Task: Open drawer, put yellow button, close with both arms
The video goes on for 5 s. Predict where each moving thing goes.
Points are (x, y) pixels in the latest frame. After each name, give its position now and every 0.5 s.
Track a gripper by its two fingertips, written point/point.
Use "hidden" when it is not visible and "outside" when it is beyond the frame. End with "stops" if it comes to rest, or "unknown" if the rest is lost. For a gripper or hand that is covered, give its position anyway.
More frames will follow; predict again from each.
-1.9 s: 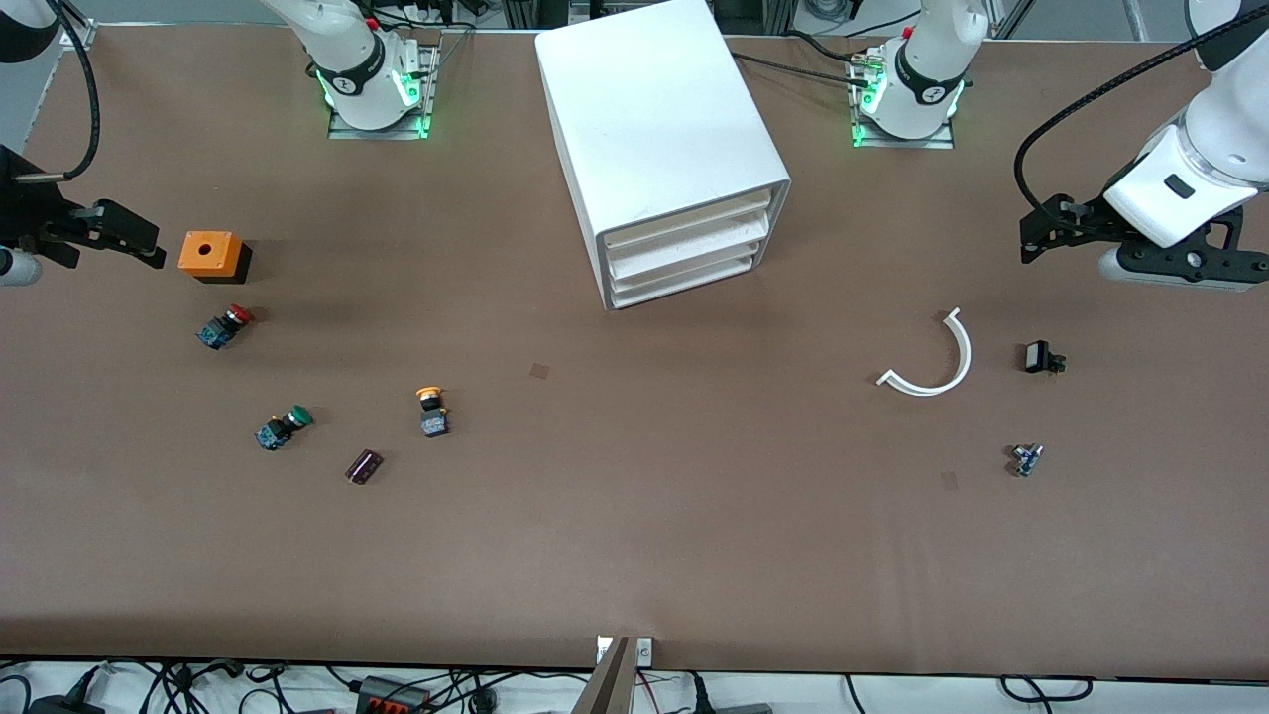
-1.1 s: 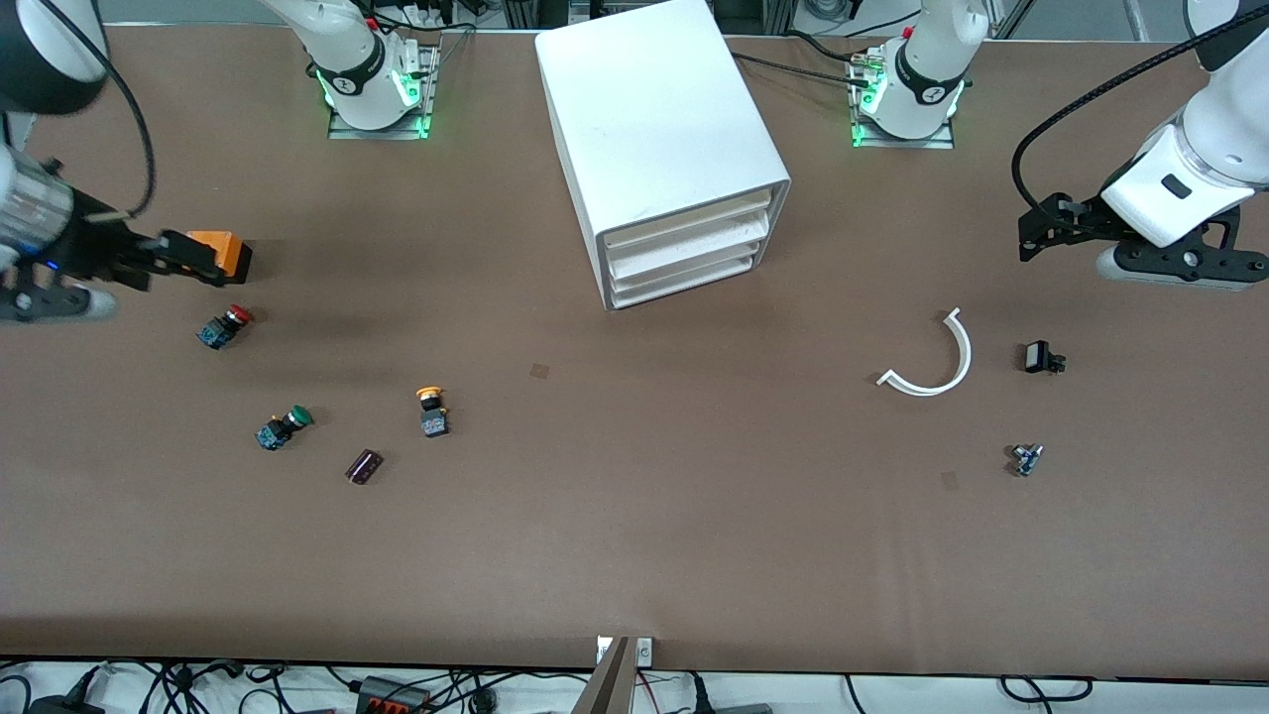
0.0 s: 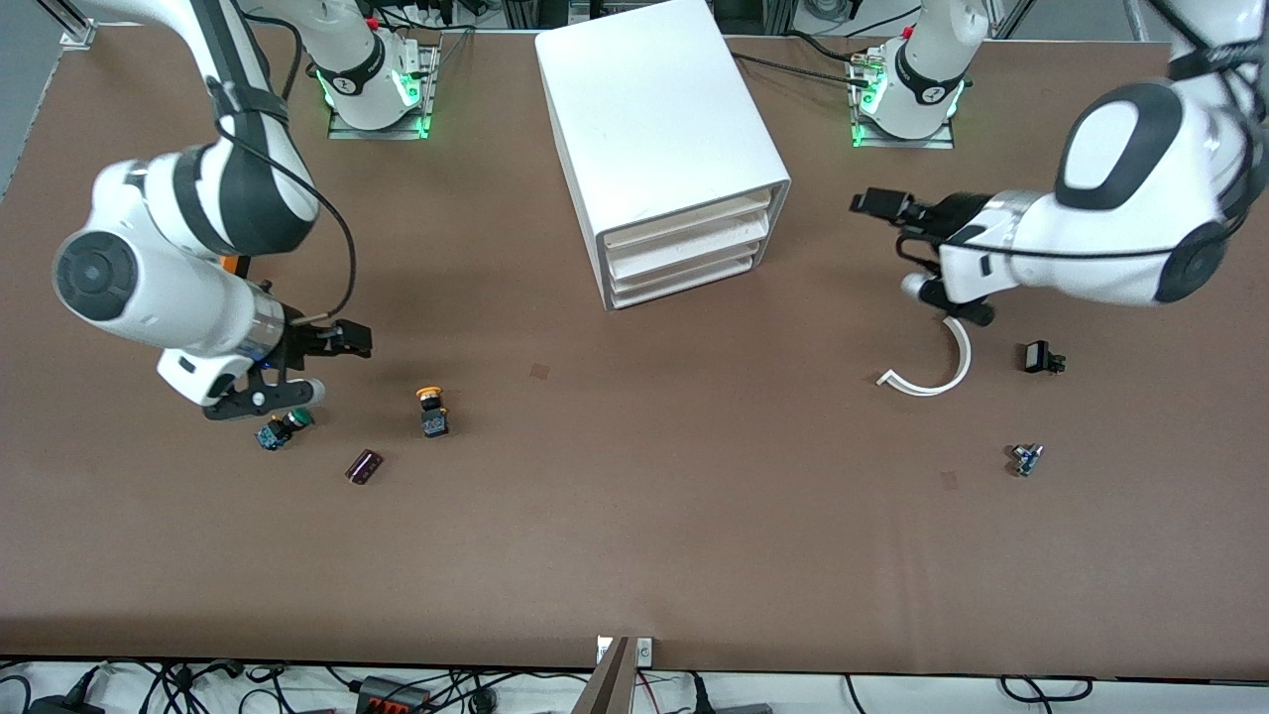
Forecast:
yellow push button: (432, 411) (432, 411) (432, 411) (432, 411) (431, 411) (418, 416) (458, 398) (555, 351) (626, 317) (668, 297) (688, 281)
white drawer: (686, 222) (686, 222) (686, 222) (686, 222) (686, 222) (687, 223) (698, 243) (703, 253) stops
robot's left gripper: (852, 205)/(898, 227) (772, 231)/(792, 263) (734, 221)/(743, 250) (713, 212)/(716, 232) (711, 210)/(711, 217) (712, 212)/(712, 218) (740, 267)/(740, 273) (751, 291)/(751, 303) (810, 289)/(817, 319) (873, 269)/(917, 287) (940, 294)/(1008, 306)
robot's right gripper: (303, 364)/(364, 352) (373, 403)/(428, 389) (396, 414)/(449, 400) (403, 421)/(448, 408) (415, 426)/(437, 420) (394, 444)/(420, 437) (446, 430)/(473, 419) (540, 361)/(569, 349) (608, 318)/(637, 309) (649, 300)/(676, 291) (688, 277)/(715, 269)

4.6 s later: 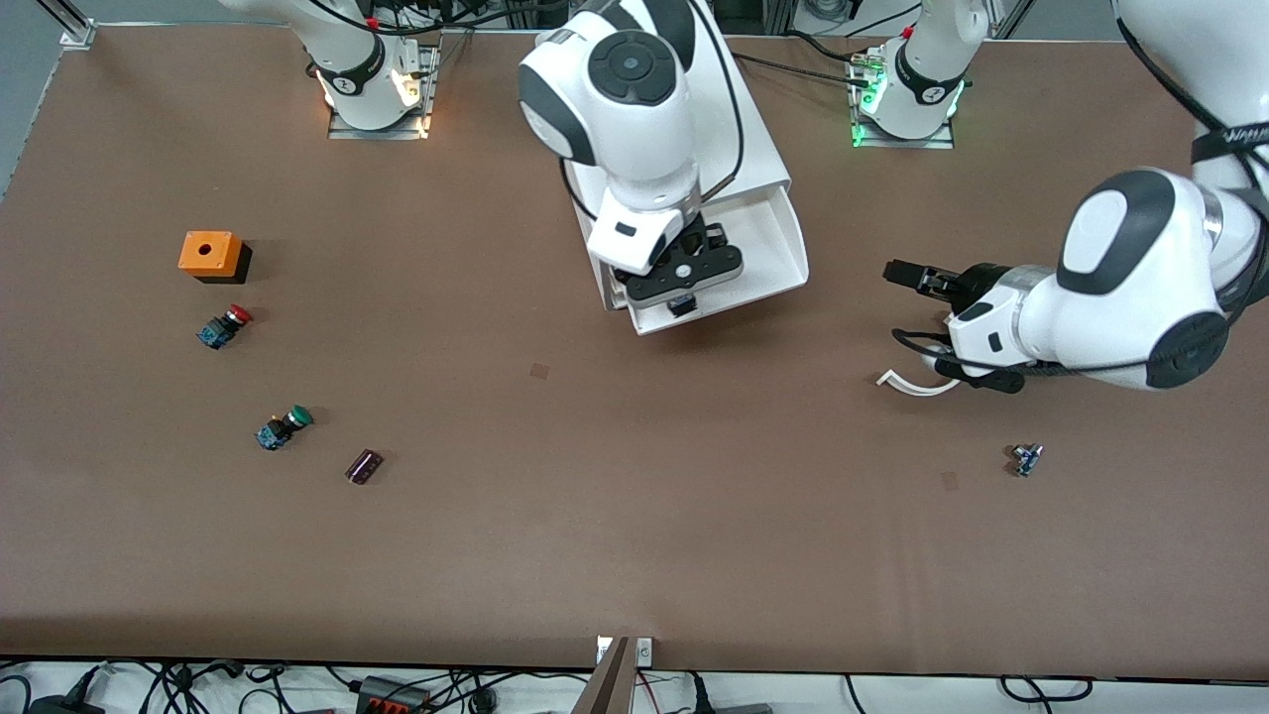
yellow push button: (678, 292) (692, 278) (704, 266) hidden (694, 260) (694, 260) (694, 260) (694, 260) hidden hidden hidden
white drawer: (706, 258) (706, 258) (706, 258) (706, 258) (706, 258) (706, 258) (706, 258) (704, 254) (697, 241) (690, 229) (686, 222)
robot's left gripper: (890, 271)/(942, 287) (949, 302)/(1018, 314) (956, 313)/(1025, 320) (954, 314)/(1023, 318) (919, 320)/(985, 319) (786, 339)/(846, 325) (734, 336)/(790, 318) (702, 314)/(757, 297) (672, 269)/(728, 257) (671, 248)/(726, 238) (710, 283)/(766, 269)
robot's right gripper: (662, 296)/(689, 288) (693, 273)/(719, 264) (687, 270)/(712, 263) (674, 279)/(731, 268) (557, 372)/(627, 372) (332, 423)/(404, 428) (153, 358)/(232, 368) (30, 298)/(112, 305) (69, 295)/(147, 298) (77, 269)/(154, 271) (78, 266)/(155, 269)

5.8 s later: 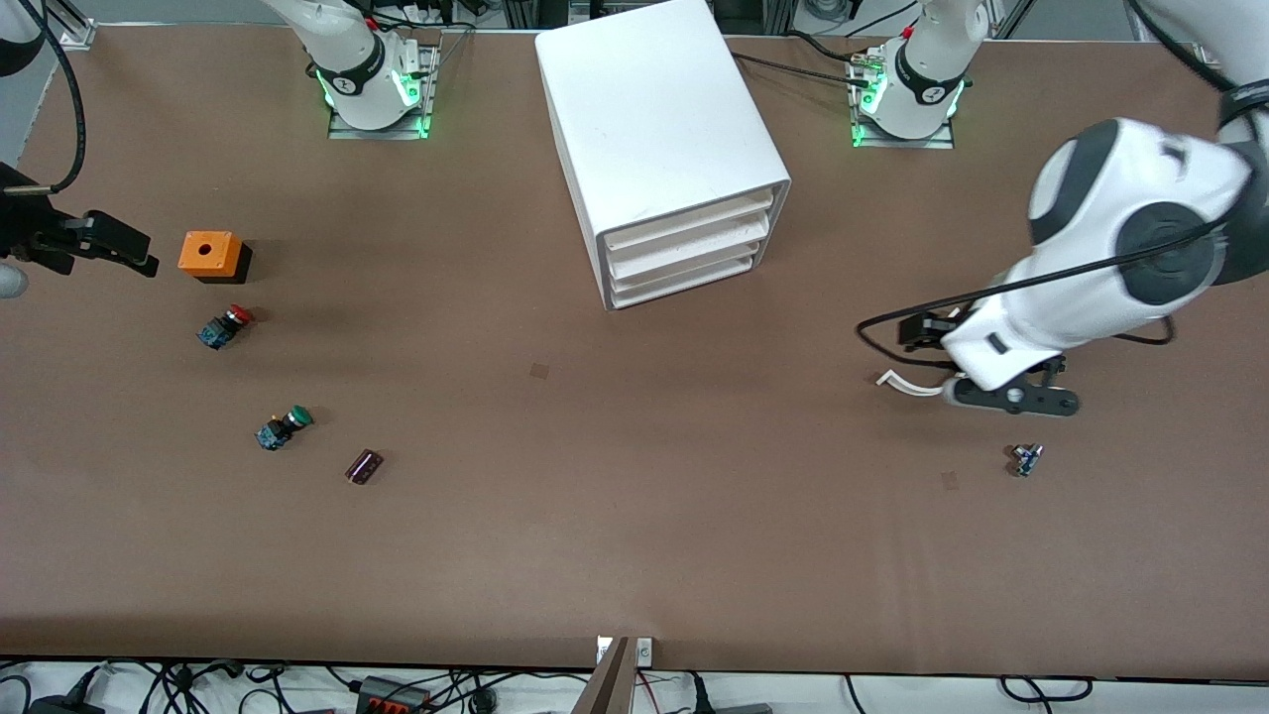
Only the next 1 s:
robot's left gripper: (910, 344)/(979, 352) (1012, 313)/(1090, 327) (1023, 280)/(1105, 289)

